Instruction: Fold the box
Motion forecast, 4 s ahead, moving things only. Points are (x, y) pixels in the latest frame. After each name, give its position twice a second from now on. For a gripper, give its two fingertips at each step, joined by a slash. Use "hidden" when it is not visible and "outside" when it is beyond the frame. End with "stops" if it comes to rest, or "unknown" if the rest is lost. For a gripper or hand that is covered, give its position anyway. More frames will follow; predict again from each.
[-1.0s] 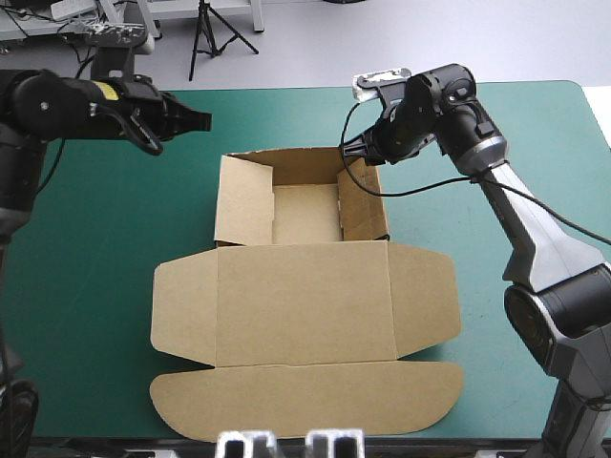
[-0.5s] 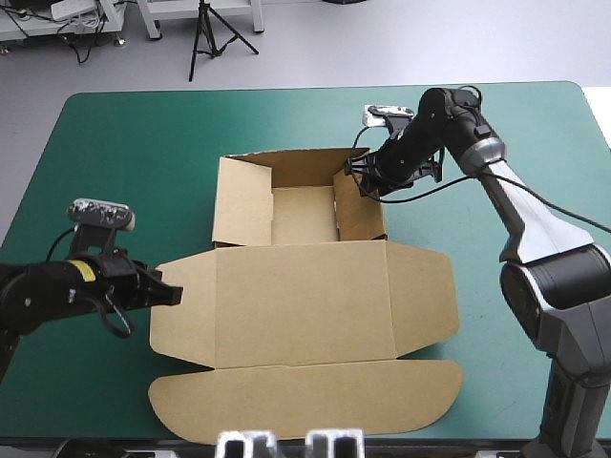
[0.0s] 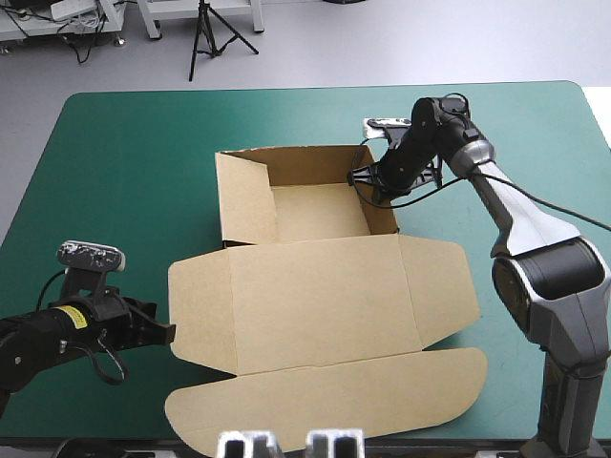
brown cardboard box: (319, 297) (486, 227) (501, 261) stops
left gripper: (174, 334)/(156, 309) (172, 373)/(153, 345) (170, 375)/(151, 343) (168, 375)/(148, 342) (171, 379)/(155, 338) (173, 383)/(162, 335) (176, 387)/(169, 331) (176, 408)/(170, 349) (176, 428)/(171, 367)
right gripper: (349, 177)/(373, 196) (545, 123)/(575, 142) (570, 162)/(599, 188) (560, 172)/(585, 200) (532, 189)/(559, 204) (503, 207)/(533, 207) (475, 225)/(506, 210) (475, 302)/(504, 275) (475, 380)/(501, 341)

